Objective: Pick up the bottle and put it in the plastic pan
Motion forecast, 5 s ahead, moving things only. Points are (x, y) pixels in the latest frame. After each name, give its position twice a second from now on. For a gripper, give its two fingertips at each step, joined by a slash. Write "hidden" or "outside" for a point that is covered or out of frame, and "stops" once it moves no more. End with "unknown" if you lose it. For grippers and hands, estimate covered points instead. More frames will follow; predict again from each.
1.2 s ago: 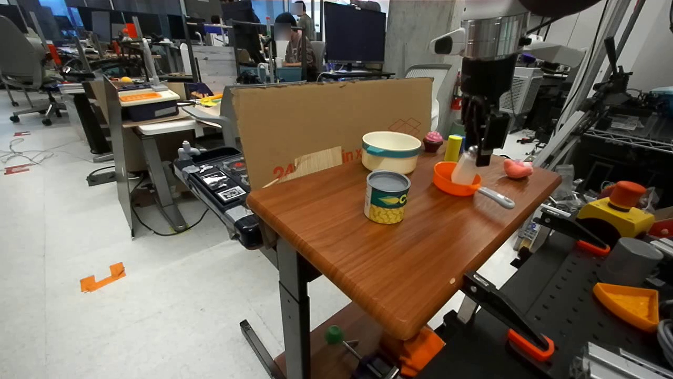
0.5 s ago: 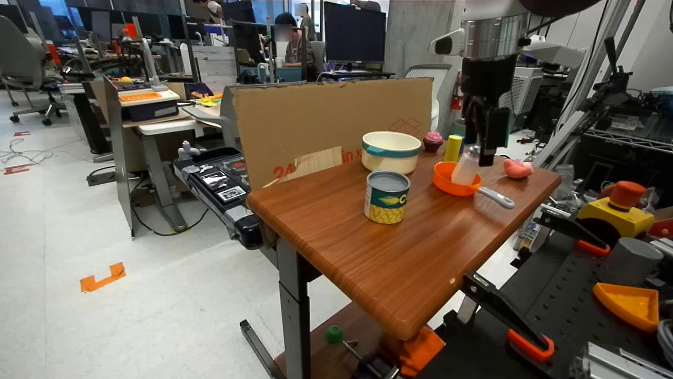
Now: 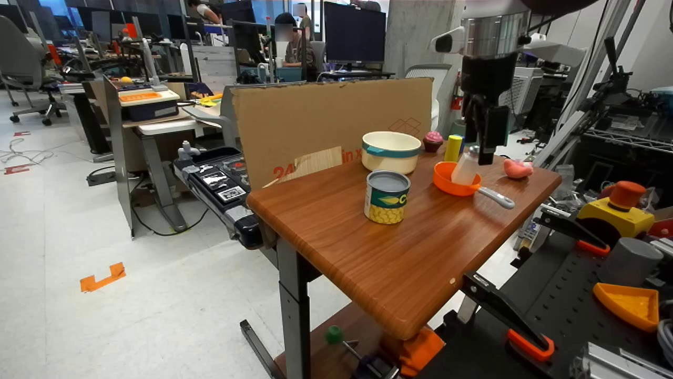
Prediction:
gripper: (470, 142)/(484, 163) (470, 139)/(484, 160) (478, 121)/(492, 142) (485, 112)/(496, 132) (486, 115)/(482, 132) (493, 125)/(475, 139) (493, 129)/(470, 141) (498, 121)/(475, 133) (506, 116)/(487, 130) (514, 124)/(499, 142) (532, 118)/(516, 133)

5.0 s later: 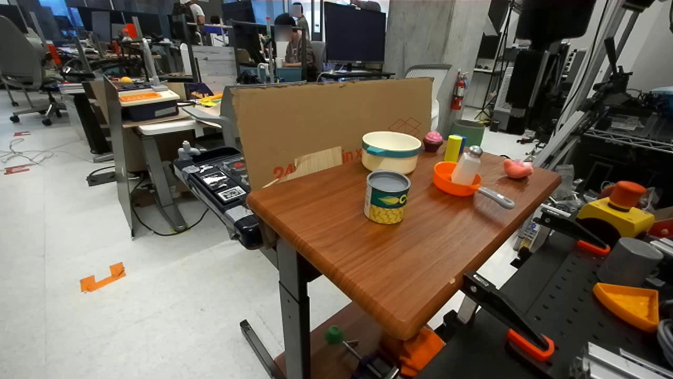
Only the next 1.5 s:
gripper: (532, 118)/(516, 133) (531, 104)/(514, 118) stops

